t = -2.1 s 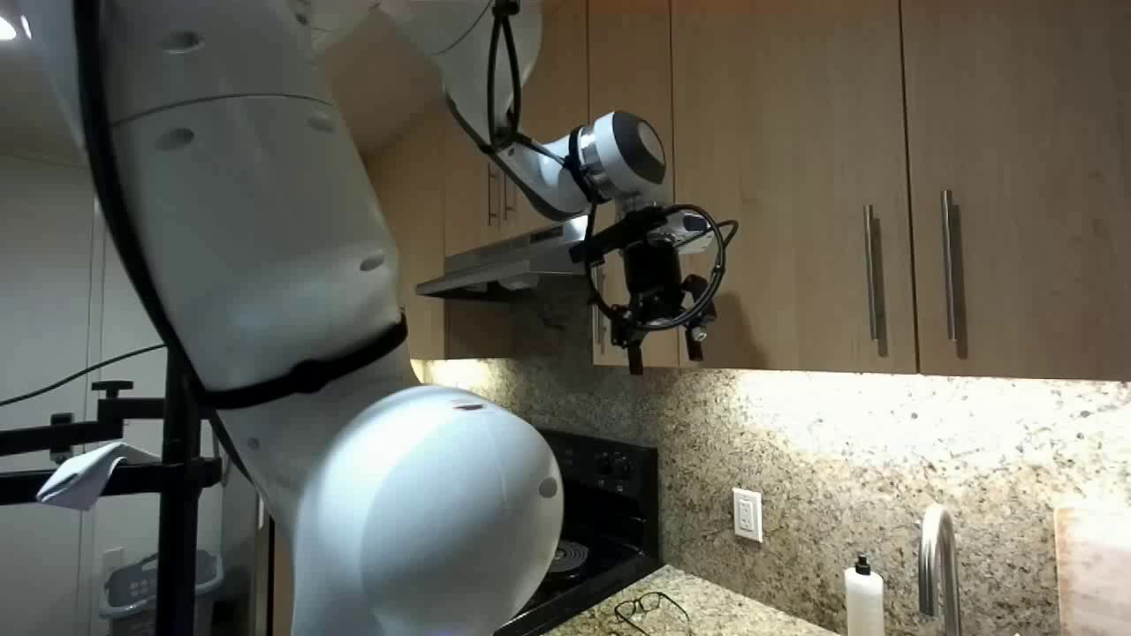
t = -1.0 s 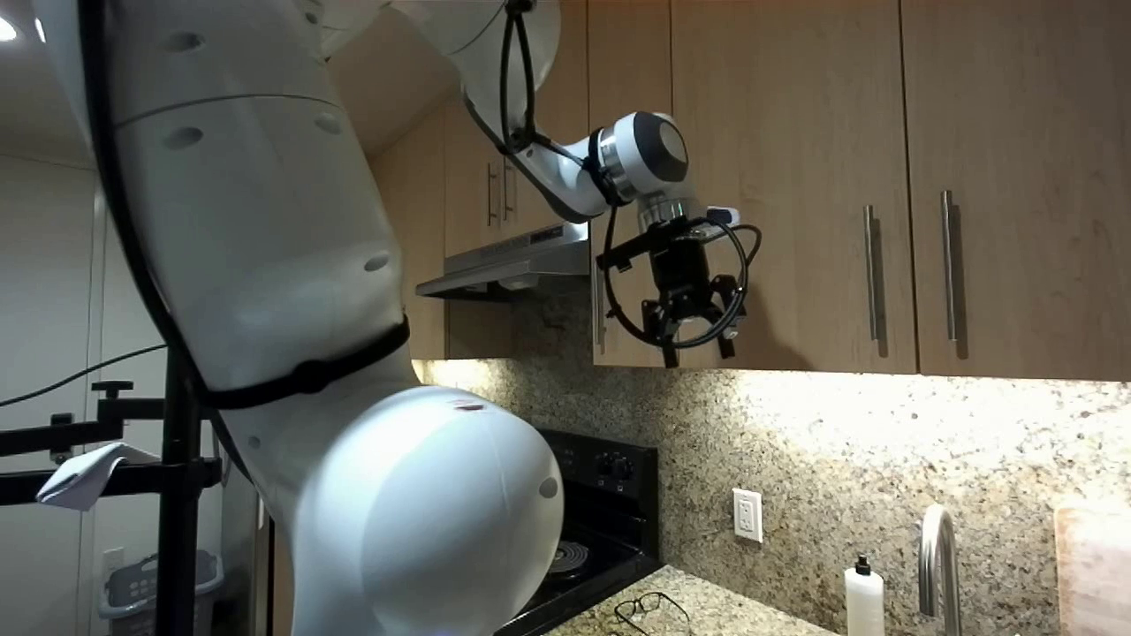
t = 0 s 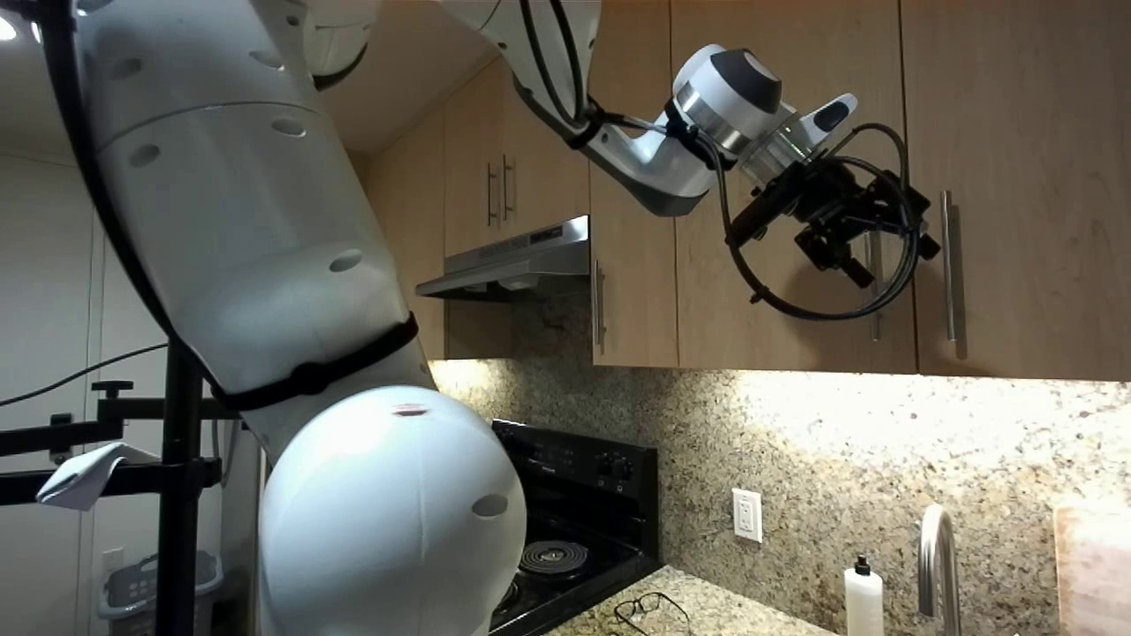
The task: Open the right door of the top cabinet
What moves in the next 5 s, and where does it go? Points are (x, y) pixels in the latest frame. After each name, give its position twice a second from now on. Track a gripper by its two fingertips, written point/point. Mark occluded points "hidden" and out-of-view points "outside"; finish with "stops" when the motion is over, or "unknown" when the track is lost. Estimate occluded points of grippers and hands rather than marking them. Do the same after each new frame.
gripper: (931, 255)/(872, 282) (926, 253)/(870, 279) (936, 266)/(894, 281) (970, 260)/(929, 272) (984, 262)/(942, 272) (1013, 264)/(968, 274) (1008, 265)/(967, 275) (999, 268)/(963, 274) (1001, 268)/(964, 273) (1010, 268)/(966, 270) (1031, 262)/(971, 267)

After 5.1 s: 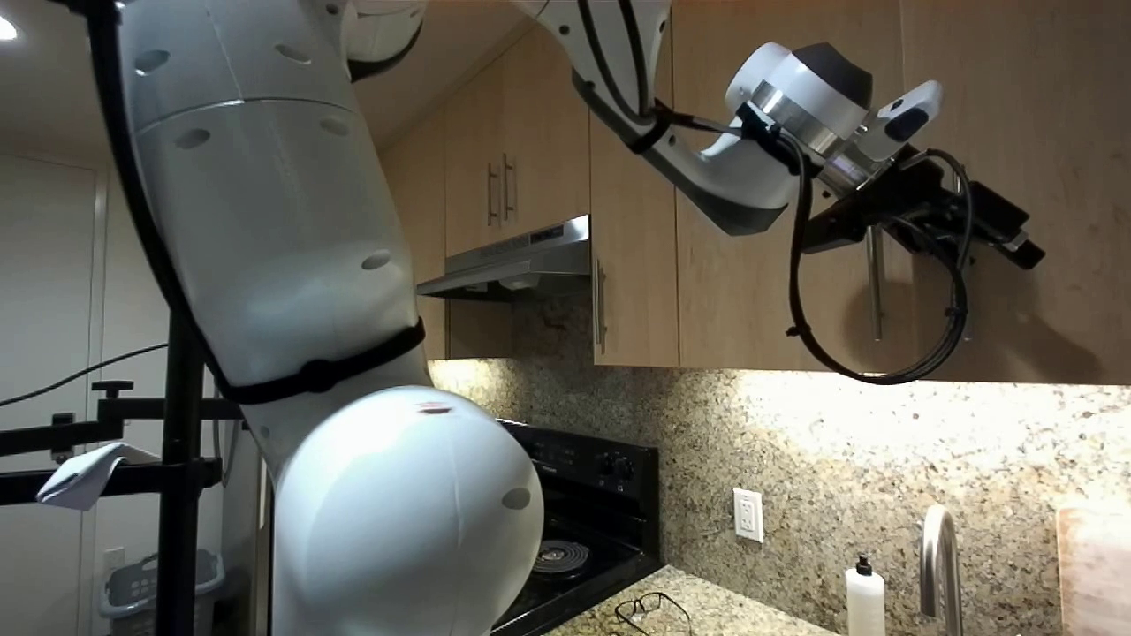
wooden cabinet door with metal handle: (1021, 191) (1026, 192) (1032, 193) (1048, 195) (1072, 198) (1081, 200) (1090, 200) stops
gripper: (1034, 261)/(972, 267) (1055, 258)/(981, 263) (1093, 252)/(1001, 257) outside/(1048, 246) outside outside outside outside outside outside outside

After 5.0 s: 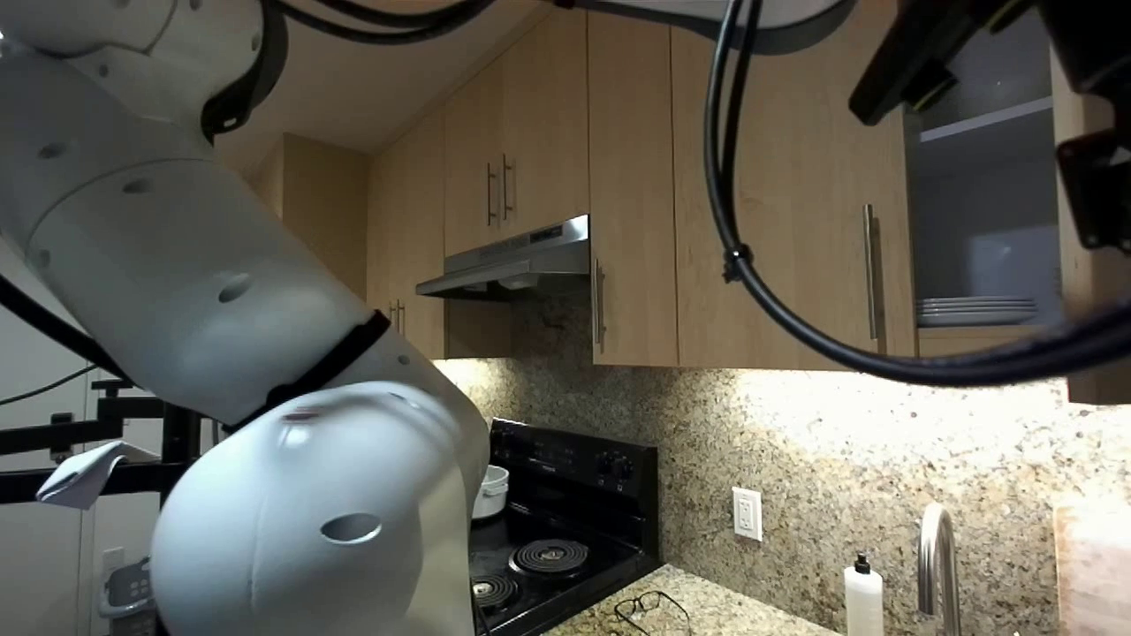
gripper: outside (1129, 159)/(985, 226) (971, 156)/(876, 217) (882, 170)/(815, 220) (939, 177)/(867, 219) (1050, 167)/(965, 210) outside/(1066, 194) outside outside outside outside

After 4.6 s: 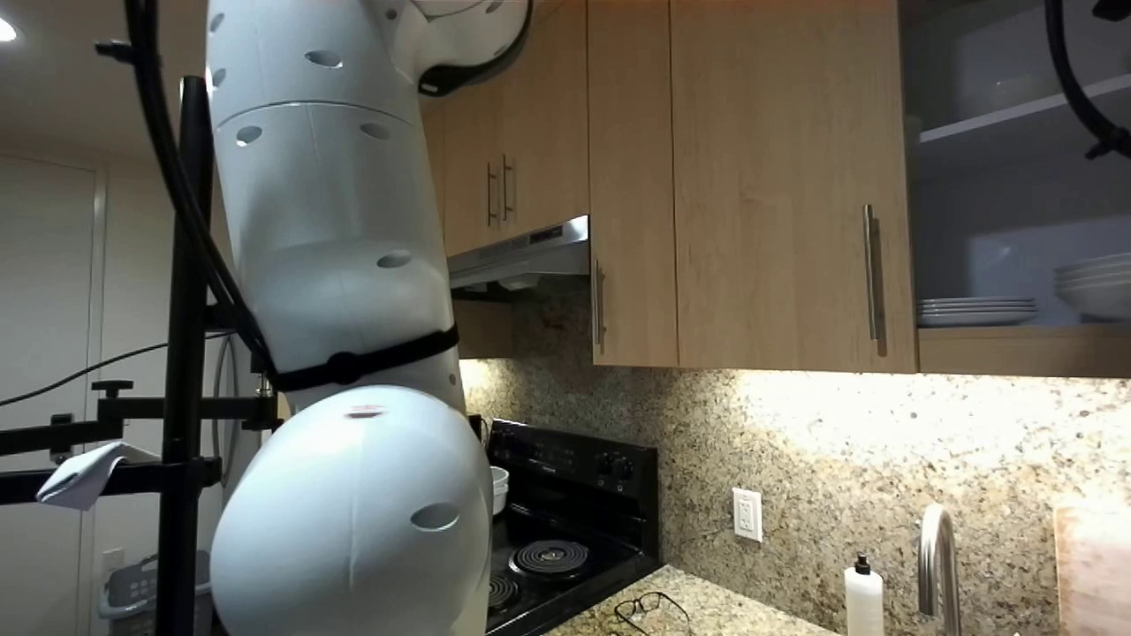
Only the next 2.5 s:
gripper: outside outside outside outside/(1098, 268) (1012, 269)/(901, 303) (949, 244)/(845, 289)

